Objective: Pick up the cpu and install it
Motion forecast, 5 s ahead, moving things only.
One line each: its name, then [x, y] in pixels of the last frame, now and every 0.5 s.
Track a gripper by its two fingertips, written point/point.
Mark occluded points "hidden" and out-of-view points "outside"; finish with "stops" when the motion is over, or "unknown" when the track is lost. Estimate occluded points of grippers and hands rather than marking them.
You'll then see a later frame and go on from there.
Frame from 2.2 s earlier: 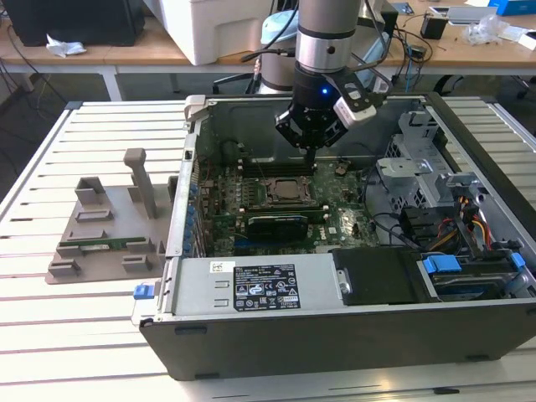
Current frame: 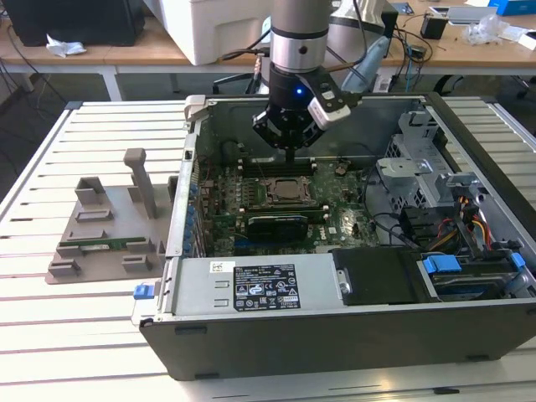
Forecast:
metal CPU socket lever: [260, 168] [260, 168] [260, 168] [260, 168] [260, 168] [260, 168] [260, 168] [267, 167] [275, 168] [282, 170] [282, 170]
gripper: [289, 164]/[289, 164] [282, 164]/[282, 164] [273, 165]/[273, 165] [257, 162]/[257, 162] [247, 160]/[247, 160] [246, 155]/[245, 155] [250, 154]/[250, 154] [261, 154]/[261, 154] [271, 154]/[270, 154] stops

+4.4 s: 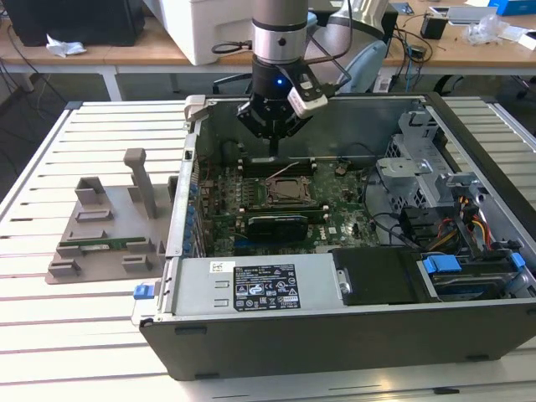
gripper: [273, 154]/[272, 154] [273, 156]/[273, 156] [273, 157]/[273, 157] [273, 162]/[272, 162] [272, 164]/[271, 164] [272, 165]/[272, 165] [277, 166]/[277, 166] [283, 167]/[283, 167] [292, 172]/[292, 172] [293, 174]/[293, 174] [294, 176]/[294, 176]

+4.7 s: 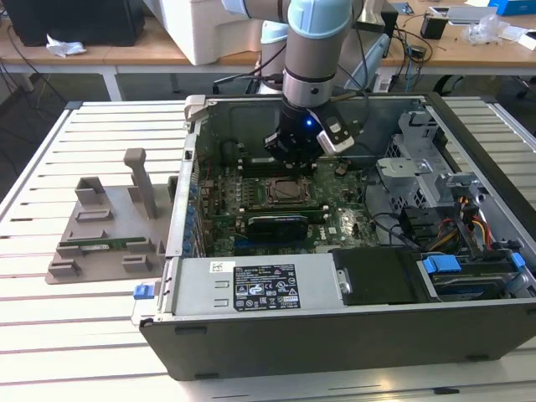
gripper: [294, 175]/[293, 175] [295, 177]/[294, 177] [295, 176]/[294, 176] [295, 174]/[295, 174] [296, 176]/[295, 176] [297, 184]/[297, 184] [298, 184]/[298, 184] [299, 173]/[299, 173] [300, 167]/[300, 167] [301, 161]/[300, 161] [301, 157]/[301, 157]

